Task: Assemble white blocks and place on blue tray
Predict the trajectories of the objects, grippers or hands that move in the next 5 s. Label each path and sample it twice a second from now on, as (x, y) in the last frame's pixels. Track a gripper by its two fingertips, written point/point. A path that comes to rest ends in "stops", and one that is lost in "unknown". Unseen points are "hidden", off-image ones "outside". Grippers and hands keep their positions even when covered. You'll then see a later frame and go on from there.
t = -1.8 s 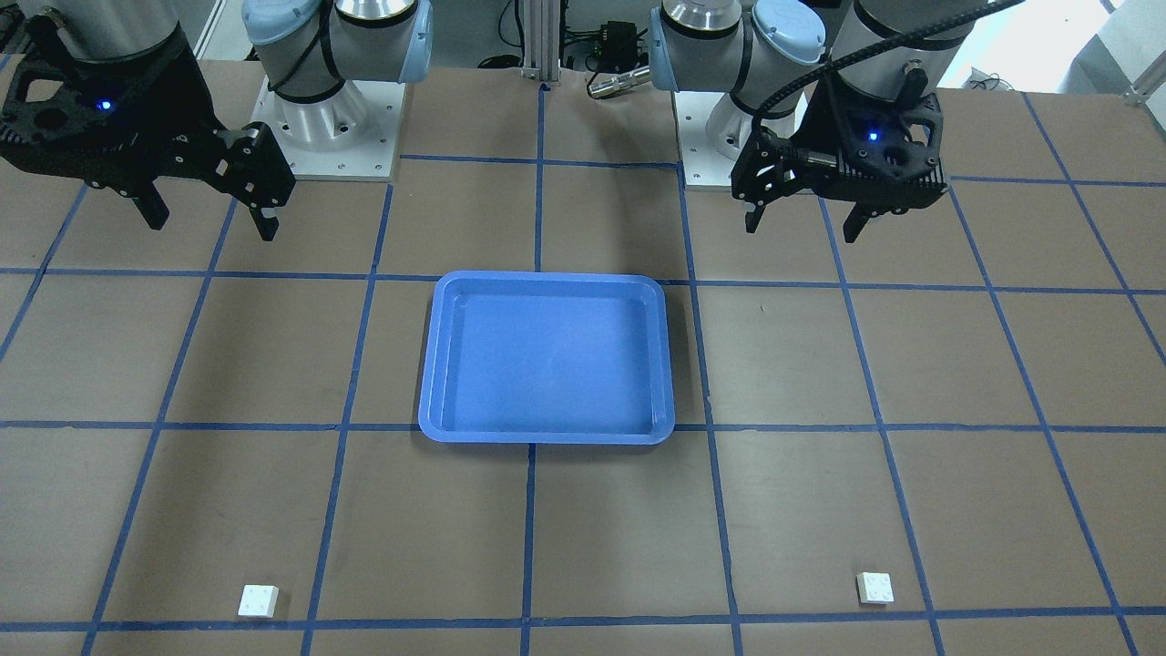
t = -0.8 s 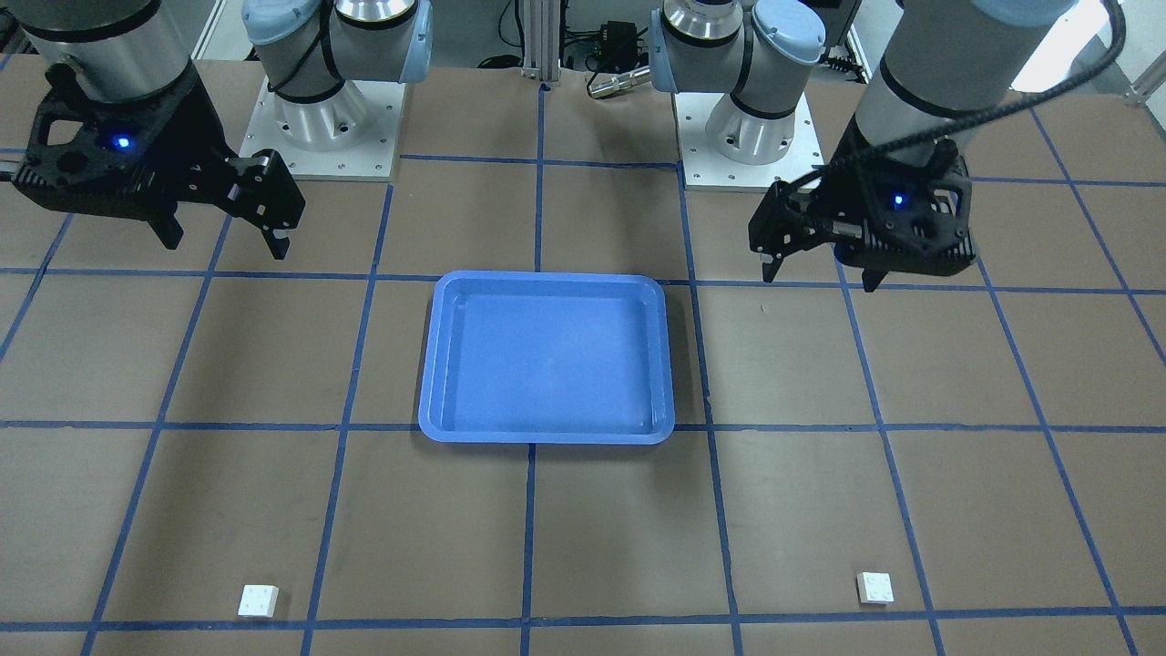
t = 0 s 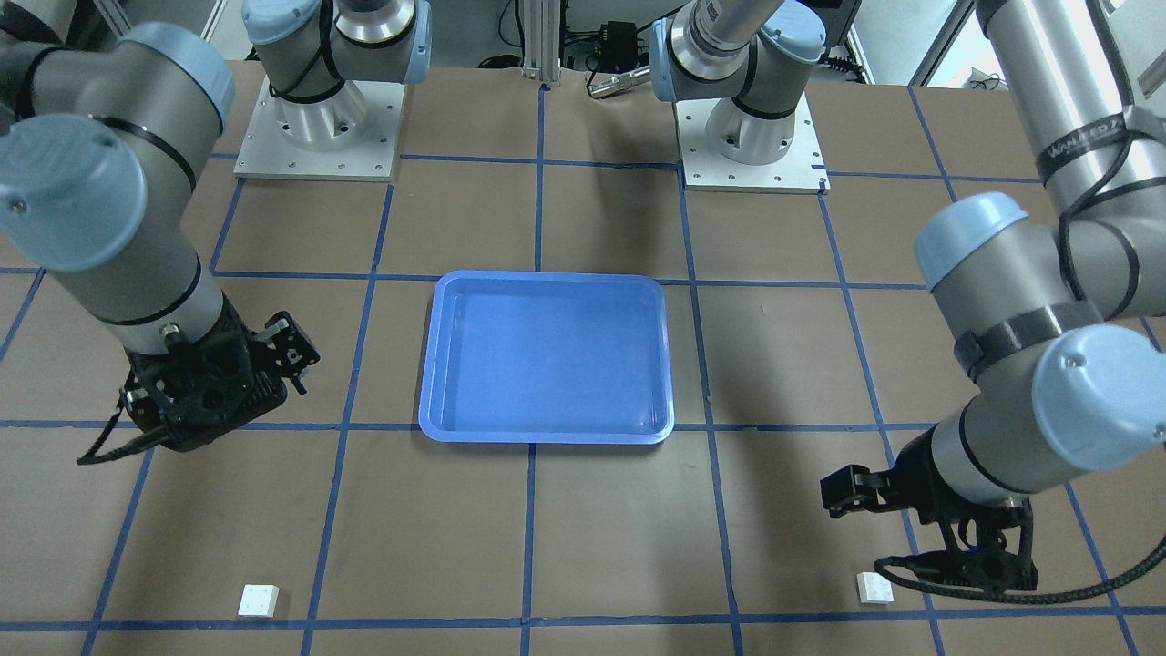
white block: (259, 601) (259, 601) (259, 601) (259, 601) (259, 601) (259, 601) (259, 601) (262, 595) (277, 565) (292, 534) (365, 424)
white block: (874, 589) (874, 589) (874, 589) (874, 587) (873, 586) (825, 550) (723, 476) (641, 417) hidden hidden hidden
robot's left gripper: (915, 512)/(833, 506) (932, 579)/(853, 572) (919, 593)/(846, 584) (903, 593)/(841, 586) (885, 593)/(857, 589) (843, 562)/(814, 557) (725, 475)/(698, 472) (649, 409)/(622, 407) (591, 376)/(566, 375) (570, 362)/(546, 362) (564, 359)/(540, 359)
robot's right gripper: (299, 389)/(213, 432) (298, 470)/(238, 539) (271, 532)/(233, 614) (256, 552)/(227, 635) (265, 557)/(238, 638) (276, 556)/(251, 636) (273, 556)/(249, 634) (268, 566)/(249, 627) (265, 581)/(255, 612) (294, 522)/(286, 555) (373, 397)/(371, 426)

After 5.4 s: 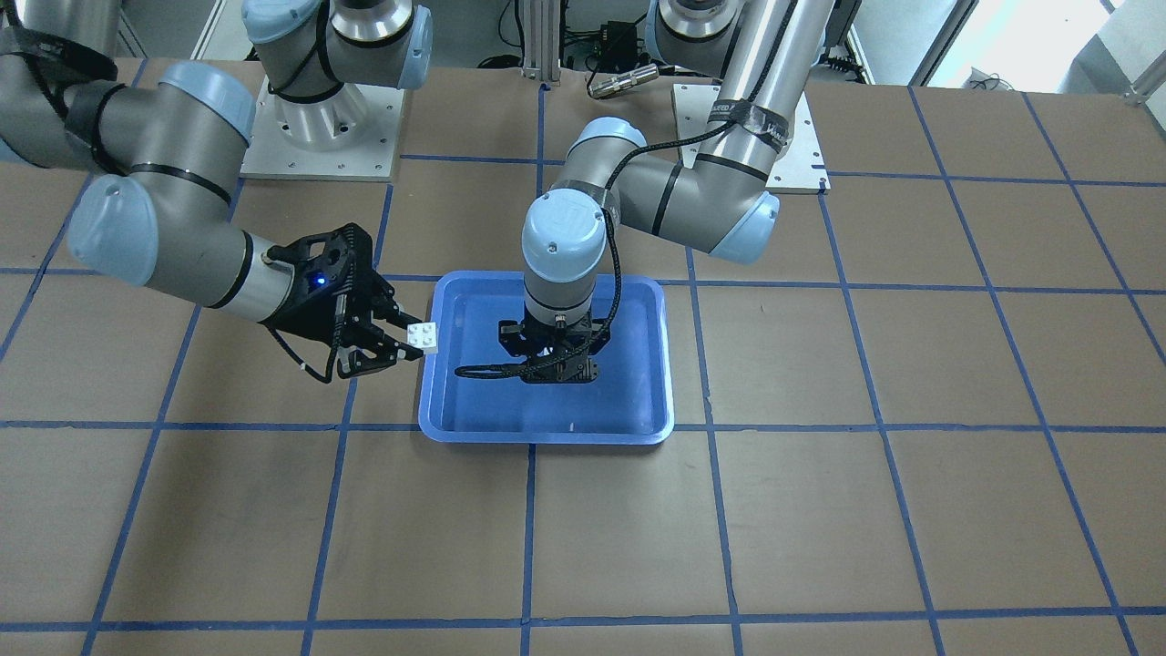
white block: (423, 337) (448, 341) (474, 344) (494, 349) (507, 354) (520, 359) (529, 362) stops
robot's left gripper: (568, 360)/(534, 361) (576, 365)/(537, 365) (593, 377)/(578, 376) (587, 375)/(582, 374) (580, 376)/(576, 375) stops
robot's right gripper: (421, 327)/(422, 353) (445, 308)/(445, 331) (466, 322)/(466, 344) (501, 341)/(500, 362) (518, 342)/(518, 363) (525, 352)/(523, 374) (525, 352)/(524, 374) (529, 349)/(528, 371) (531, 348)/(529, 369) (532, 344)/(530, 372) (531, 331)/(521, 387)

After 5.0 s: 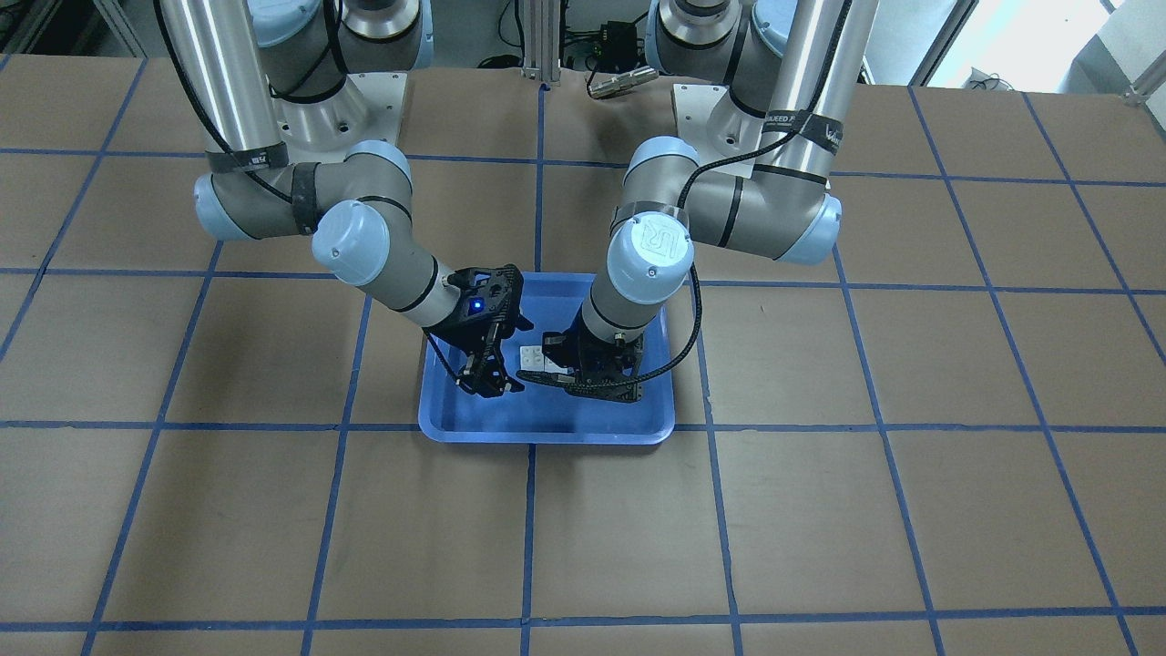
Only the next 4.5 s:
robot's left gripper: (577, 374)/(573, 373) (577, 373)/(573, 372) (579, 366)/(575, 366) (575, 363)/(571, 363) (570, 362)/(566, 361) (570, 363)/(565, 363) (591, 369)/(582, 369) (691, 362)/(659, 359) (799, 306)/(714, 299) (841, 271)/(753, 267)
robot's right gripper: (531, 330)/(522, 386) (527, 334)/(505, 394) (498, 305)/(456, 361) (471, 291)/(408, 337) (422, 286)/(337, 308) (403, 250)/(310, 264) (395, 258)/(300, 270) (350, 238)/(251, 245) (308, 220)/(207, 222) (306, 221)/(205, 222)

